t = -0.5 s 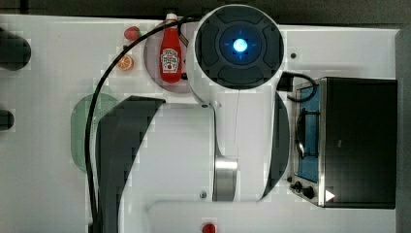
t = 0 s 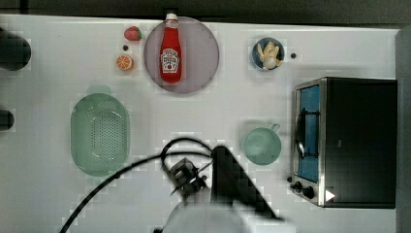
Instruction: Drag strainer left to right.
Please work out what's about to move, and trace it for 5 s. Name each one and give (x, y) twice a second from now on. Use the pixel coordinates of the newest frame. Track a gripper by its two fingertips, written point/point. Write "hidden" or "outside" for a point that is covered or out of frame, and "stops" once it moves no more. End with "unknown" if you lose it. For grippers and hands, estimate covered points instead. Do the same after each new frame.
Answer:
green oval strainer: (100, 135) (100, 135) (100, 135) (100, 135) (99, 136) (99, 135) (99, 135) (110, 142) (133, 140) (159, 141) (185, 140)
gripper: (221, 219)/(190, 176) (152, 188)/(114, 153) (108, 184)/(85, 156) (82, 178)/(71, 149) (96, 173)/(92, 146) (110, 156)/(109, 129) (118, 157)/(118, 131) (130, 161)/(131, 136) (154, 156)/(155, 130) (181, 158)/(182, 133) (202, 155)/(204, 129)

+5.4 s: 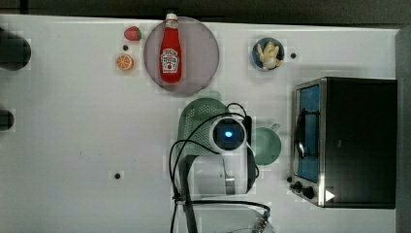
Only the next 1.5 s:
gripper: (224, 154)/(226, 128) (229, 157)/(228, 131) (229, 161)/(219, 133) (236, 163)/(216, 124)

